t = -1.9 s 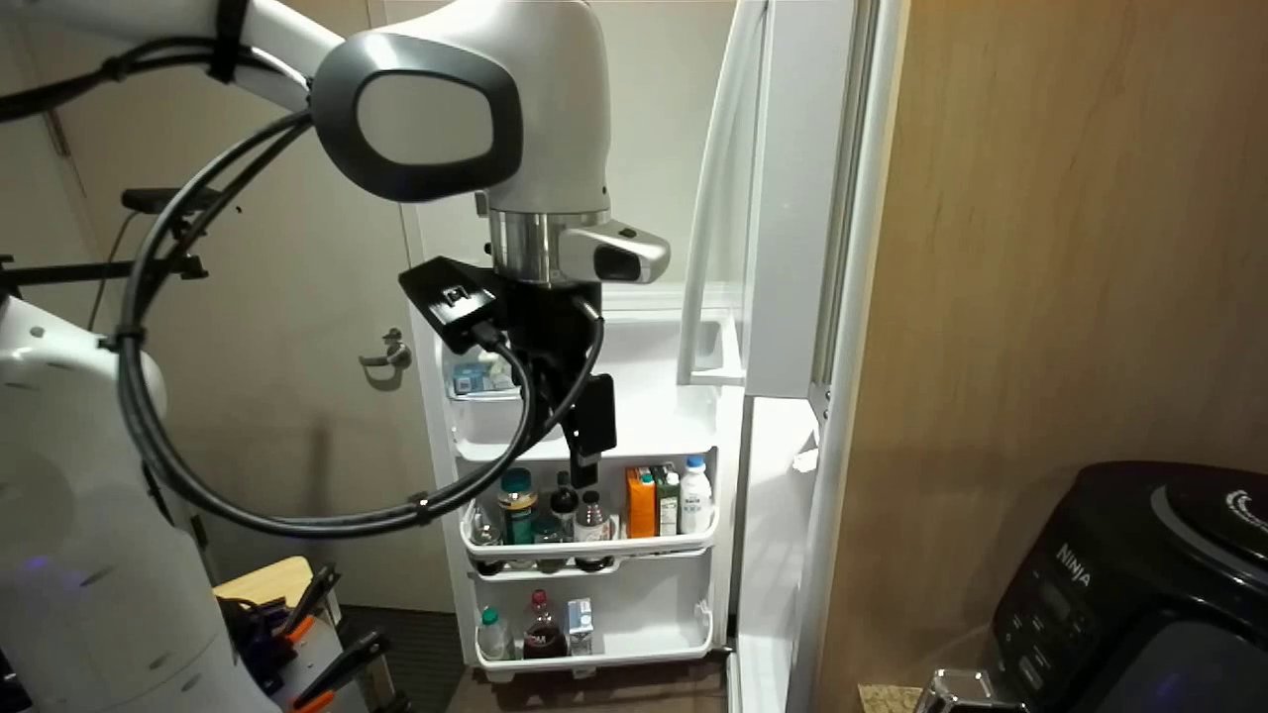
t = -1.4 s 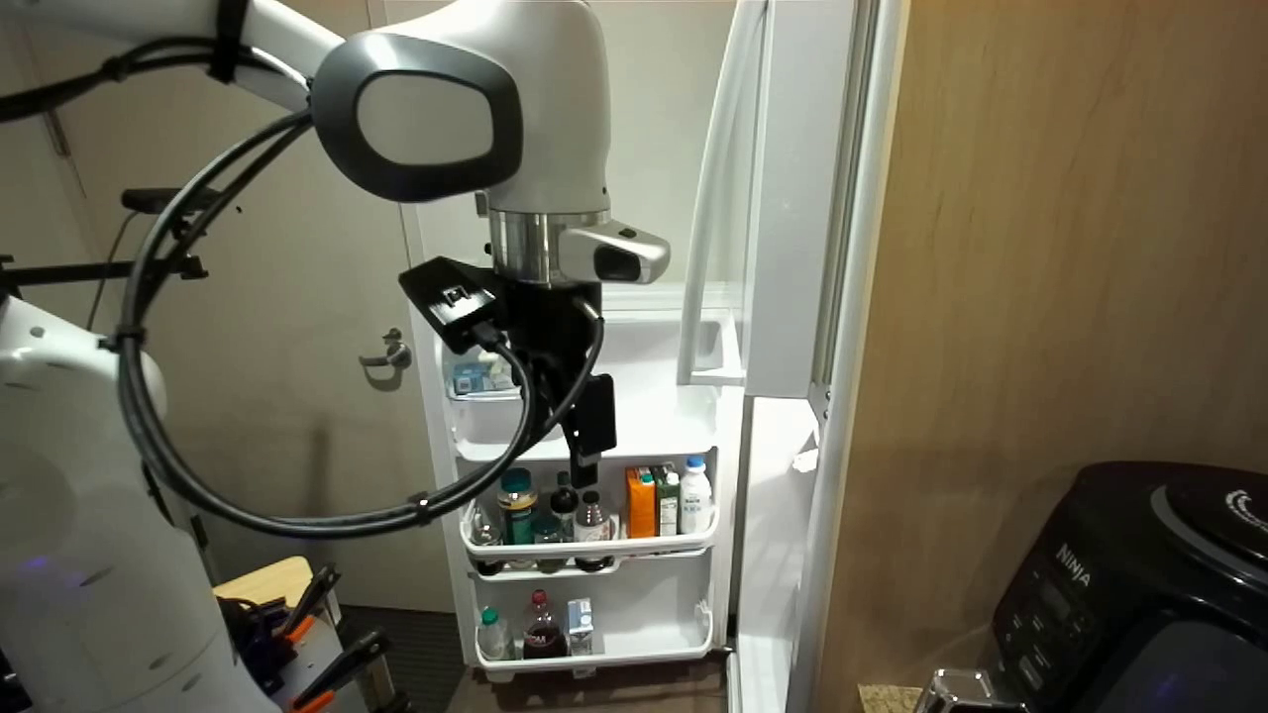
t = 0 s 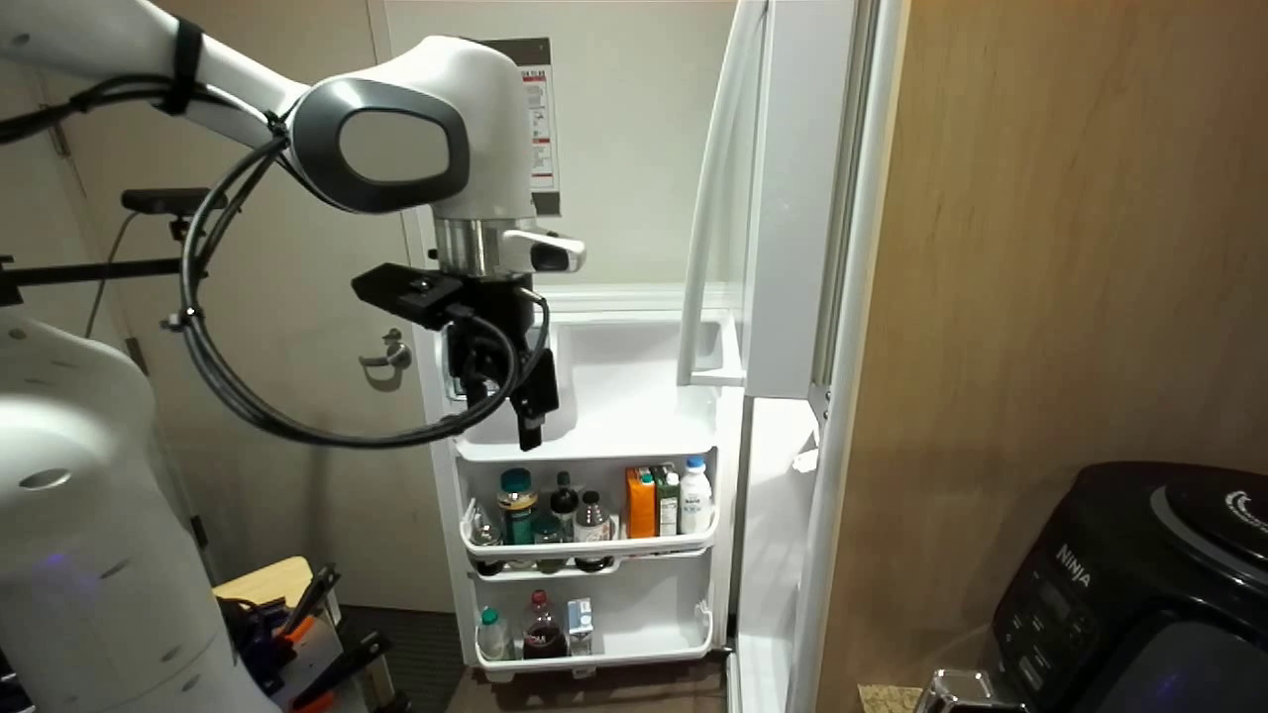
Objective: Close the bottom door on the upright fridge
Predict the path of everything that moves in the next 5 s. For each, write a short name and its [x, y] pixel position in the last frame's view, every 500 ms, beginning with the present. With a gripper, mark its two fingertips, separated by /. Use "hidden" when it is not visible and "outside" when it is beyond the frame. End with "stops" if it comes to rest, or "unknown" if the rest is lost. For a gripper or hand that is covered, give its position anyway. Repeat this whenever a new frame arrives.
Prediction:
gripper: [529, 447]/[482, 421] [482, 392]/[429, 381] [446, 387]/[392, 384] [452, 390]/[399, 391] [457, 386]/[406, 387] [453, 386]/[404, 386] [451, 383]/[404, 382] [451, 383]/[404, 382] [451, 380]/[403, 379] [456, 351]/[411, 349] [468, 345]/[426, 343]

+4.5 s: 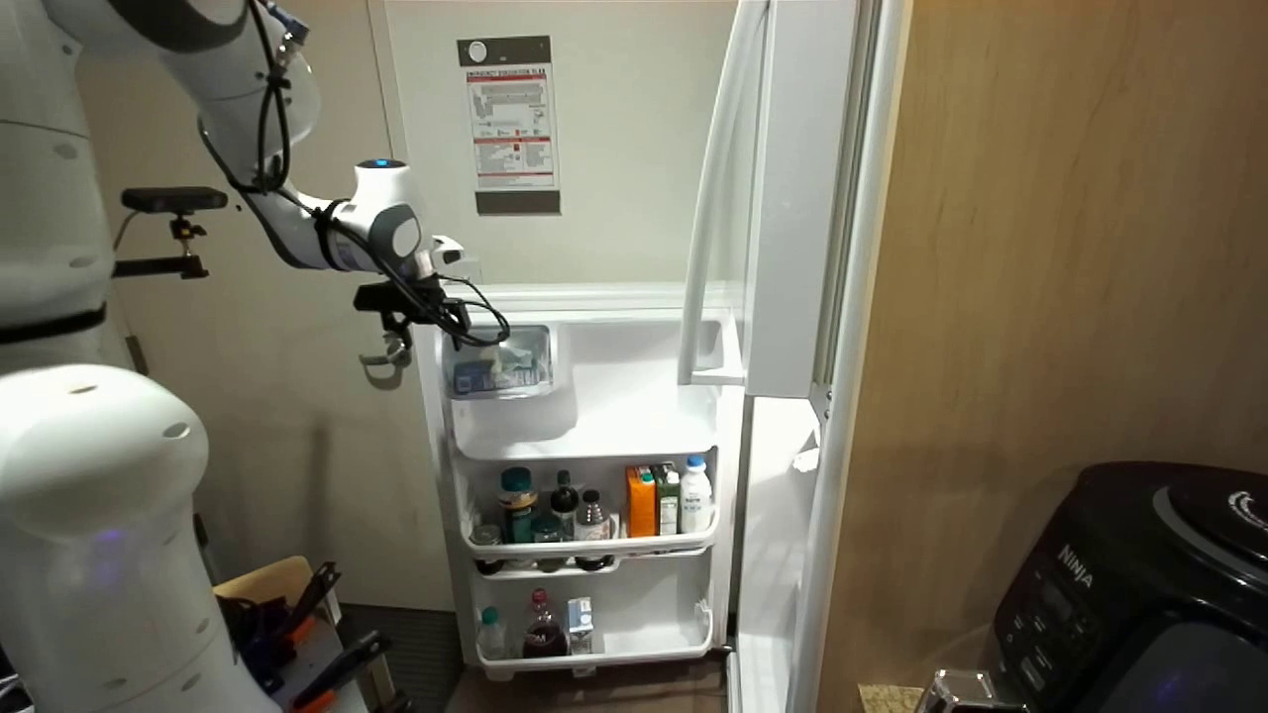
gripper: [457, 349]/[412, 348] [469, 345]/[426, 343] [467, 344]/[425, 342] [450, 327]/[406, 325] [448, 290]/[404, 287] [443, 264]/[400, 260] [447, 260]/[405, 254] [453, 267]/[413, 259] [456, 274]/[418, 265] [456, 280]/[418, 272] [471, 270]/[433, 263]

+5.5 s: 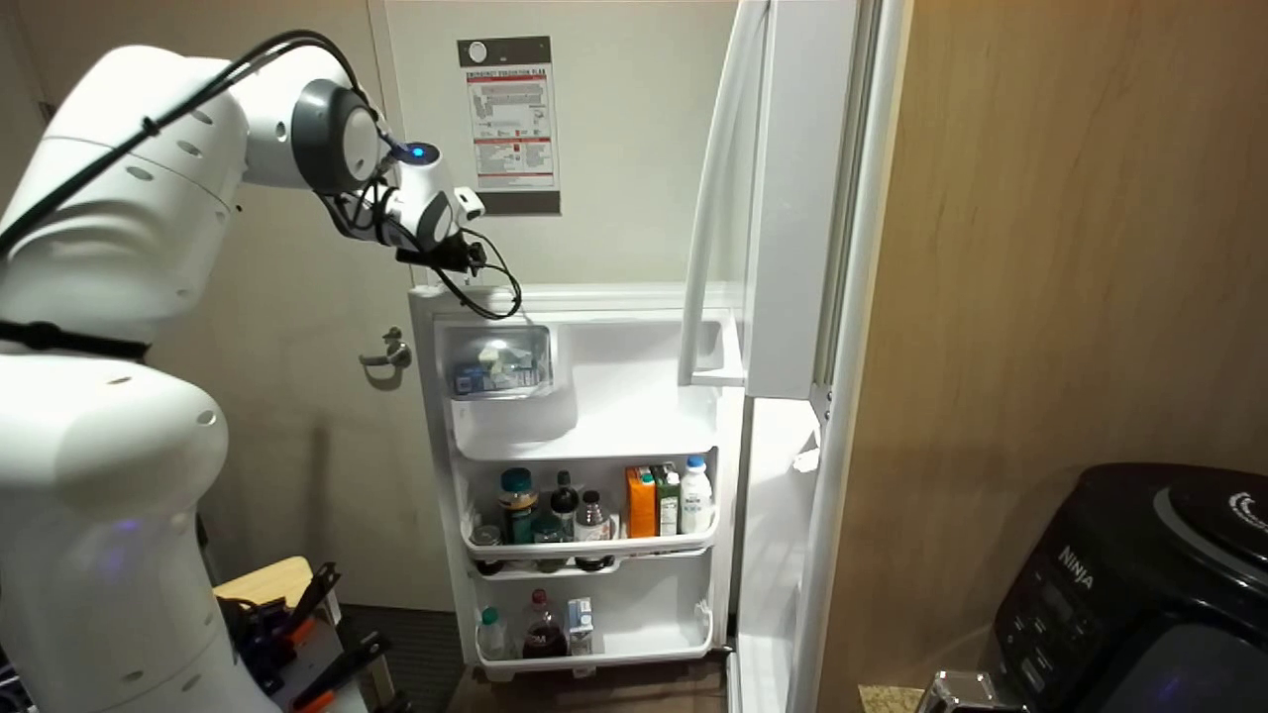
gripper: [474, 274]/[436, 268] [474, 284]/[436, 280] [480, 284]/[443, 282] [495, 286]/[458, 285] [498, 286]/[460, 285] [480, 274]/[442, 270] [468, 261]/[429, 255] [466, 276]/[429, 270] [477, 282]/[441, 278] [494, 282]/[457, 280] [493, 288]/[456, 286]

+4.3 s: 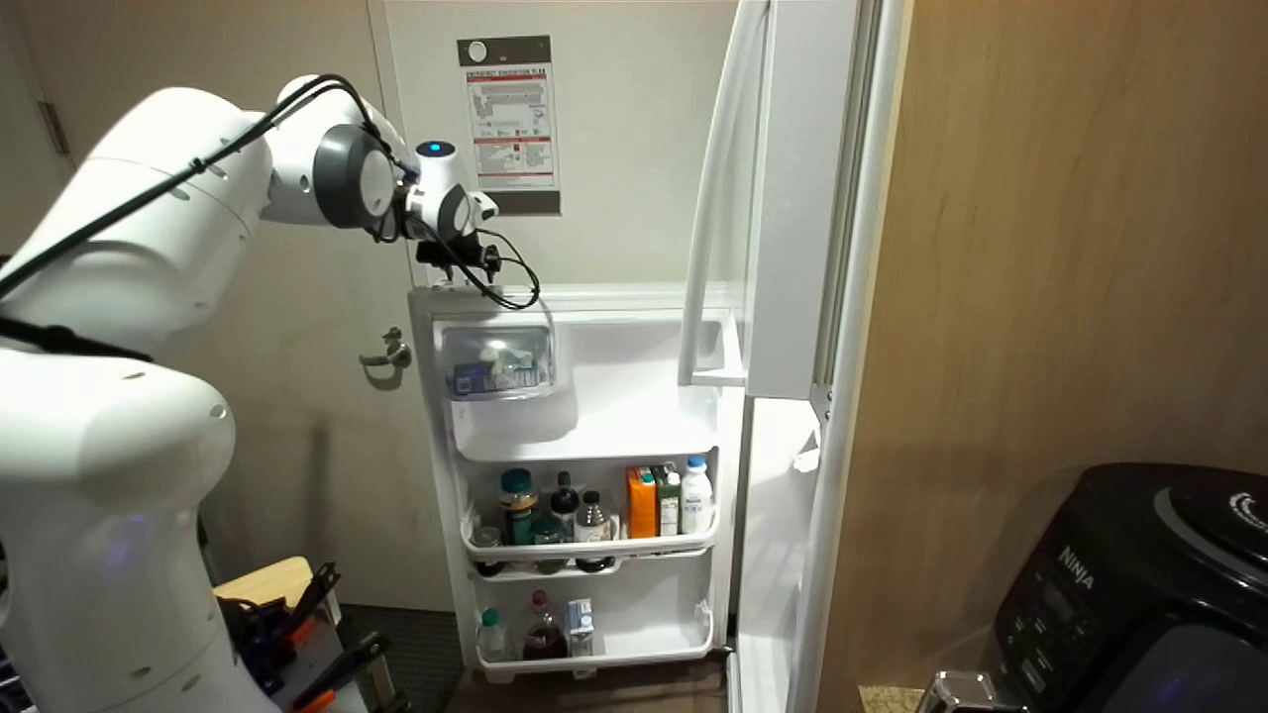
white lower fridge door: [584, 481] [584, 481] [582, 487] [580, 494] [580, 503] [581, 511] [583, 520] [588, 531] [598, 544] [615, 557] [665, 561]
gripper: [490, 281]/[454, 279] [494, 286]/[457, 283] [493, 300]/[456, 297] [514, 308]/[476, 308] [550, 290]/[512, 293] [569, 279]/[530, 282] [534, 288]/[492, 290] [486, 304]/[443, 304] [483, 314]/[440, 313] [490, 321]/[447, 320] [516, 331]/[475, 328]

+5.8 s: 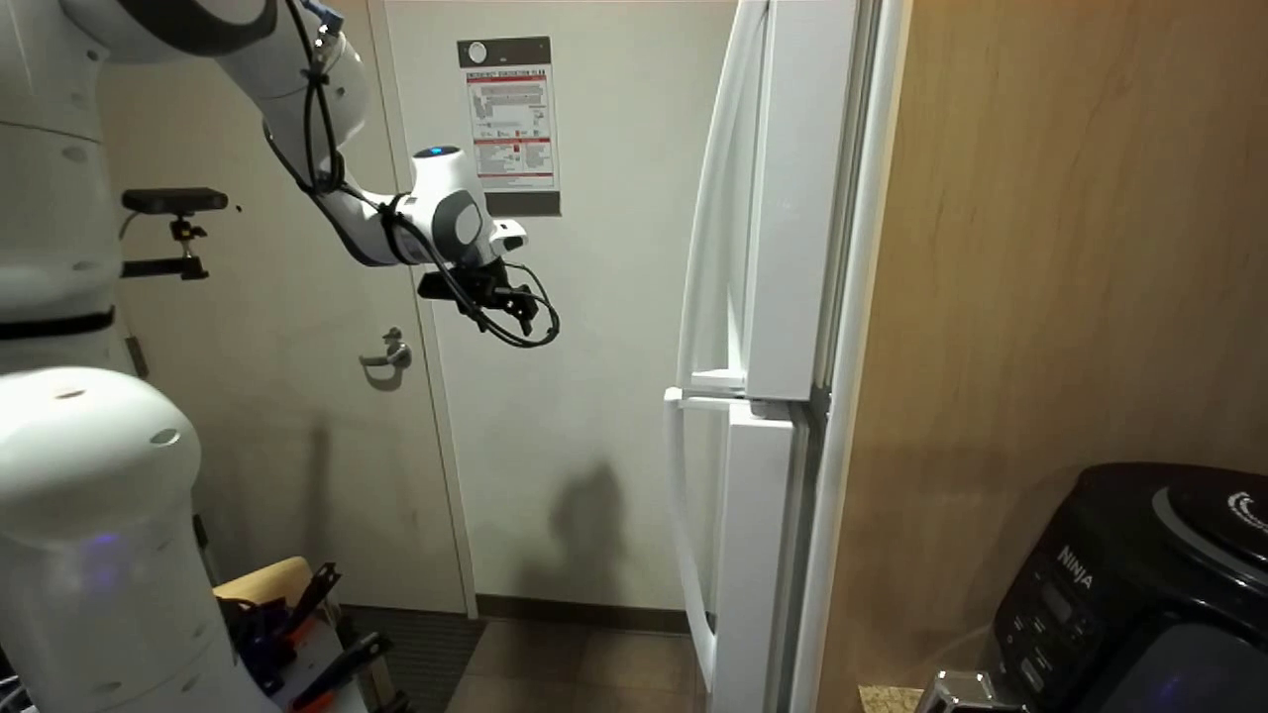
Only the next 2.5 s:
gripper: [527, 334]/[487, 330] [549, 330]/[511, 326] [591, 332]/[557, 328] [588, 352]/[556, 348] [568, 364]/[535, 359] [568, 364]/[535, 359]

